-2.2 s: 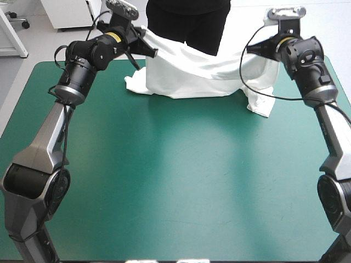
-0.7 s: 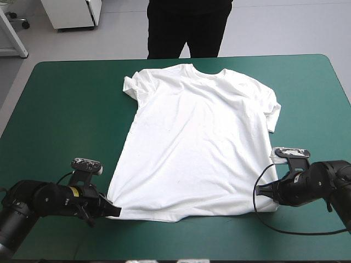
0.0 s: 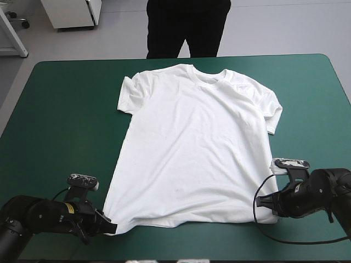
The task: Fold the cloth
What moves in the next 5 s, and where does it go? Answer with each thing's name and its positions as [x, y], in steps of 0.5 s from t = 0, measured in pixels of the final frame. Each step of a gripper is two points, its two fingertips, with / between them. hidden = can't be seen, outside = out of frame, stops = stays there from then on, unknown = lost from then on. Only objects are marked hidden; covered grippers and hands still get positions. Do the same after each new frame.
left gripper: [104, 223]/[106, 220] [101, 185]/[110, 171] [107, 145]/[124, 138] [114, 126]/[134, 129] [123, 132]/[133, 133] [130, 133]/[133, 133] stops
right gripper: [273, 208]/[274, 211] [282, 165]/[284, 182] [287, 147]/[289, 170] [288, 147]/[290, 170] [289, 146]/[291, 170] [286, 141]/[289, 164] [273, 129]/[287, 139] [260, 131]/[280, 131] [255, 138]/[272, 138] [256, 140]/[267, 142] [259, 141]/[262, 141]

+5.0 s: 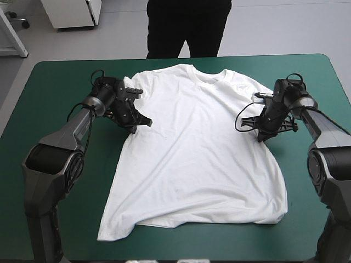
white t-shirt: [195, 150] [196, 147] [198, 124] [197, 94] [197, 73] [197, 86] [198, 100] [196, 124] [195, 147] [195, 152] [195, 152]
left gripper: [132, 133]/[135, 133] [132, 117]/[135, 117] [112, 73]/[115, 71] [104, 41]/[107, 39] [99, 23]/[102, 21] [109, 62]/[111, 61] [118, 102]/[121, 101] [112, 148]/[115, 147] [107, 185]/[110, 184] [104, 187]/[109, 180] [101, 182]/[110, 167]
right gripper: [259, 141]/[262, 141] [266, 121]/[268, 121] [280, 75]/[282, 77] [284, 48]/[286, 50] [286, 33]/[287, 36] [277, 71]/[279, 73] [268, 109]/[271, 110] [268, 156]/[270, 157] [270, 185]/[272, 186] [272, 176]/[275, 184] [276, 159]/[279, 175]

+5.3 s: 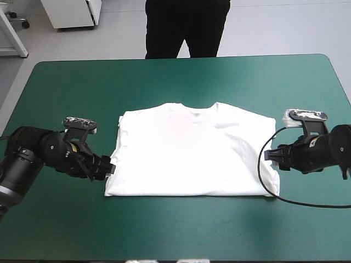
white t-shirt: [195, 152] [195, 152] [195, 152] [195, 152] [195, 152] [195, 152] [196, 140] [197, 131] [199, 125] [201, 122] [201, 122]
left gripper: [99, 179]/[110, 159] [91, 190]/[113, 188] [101, 192]/[116, 192] [111, 192]/[114, 191] [112, 192]/[115, 191] [113, 191]/[116, 191] [115, 161]/[118, 160] [119, 136]/[121, 135] [125, 118]/[128, 117] [126, 104]/[133, 103] [122, 98]/[136, 94]
right gripper: [278, 148]/[281, 169] [278, 148]/[281, 169] [277, 155]/[281, 175] [276, 167]/[281, 186] [270, 191]/[289, 196] [267, 192]/[270, 193] [268, 158]/[270, 160] [268, 132]/[270, 134] [267, 117]/[270, 119] [266, 108]/[273, 109] [263, 104]/[280, 106]

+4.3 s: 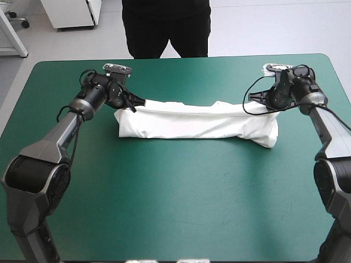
white t-shirt: [201, 122] [201, 122] [201, 122] [201, 122] [201, 122] [201, 122] [201, 122] [199, 121] [197, 117] [195, 112] [187, 114]
left gripper: [128, 107]/[131, 106] [124, 101]/[135, 98] [127, 96]/[143, 93] [170, 105]/[173, 104] [190, 121]/[193, 120] [190, 128]/[193, 127] [190, 128]/[193, 127] [190, 128]/[193, 127] [190, 128]/[193, 127] [190, 128]/[193, 127] [168, 114]/[171, 113]
right gripper: [267, 109]/[270, 110] [264, 105]/[277, 107] [262, 102]/[282, 105] [259, 102]/[279, 105] [259, 103]/[279, 107] [266, 108]/[286, 114] [259, 126]/[279, 131] [252, 125]/[268, 126] [247, 113]/[251, 115] [244, 101]/[247, 103] [228, 105]/[231, 107]

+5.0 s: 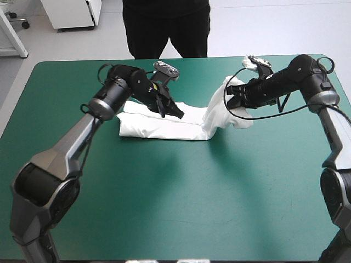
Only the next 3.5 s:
white t-shirt: [186, 115] [172, 113] [163, 115] [160, 119] [160, 119] [165, 119] [172, 118] [180, 117]
left gripper: [167, 113]/[170, 112] [129, 126]/[132, 124] [111, 141]/[113, 138] [109, 149]/[112, 146] [111, 149]/[114, 146] stops
right gripper: [227, 105]/[230, 107] [195, 97]/[197, 100] [167, 103]/[172, 106] [157, 111]/[169, 111] [177, 109]/[193, 109] [194, 110]/[208, 110] [201, 115]/[211, 116] [209, 119]/[213, 121]

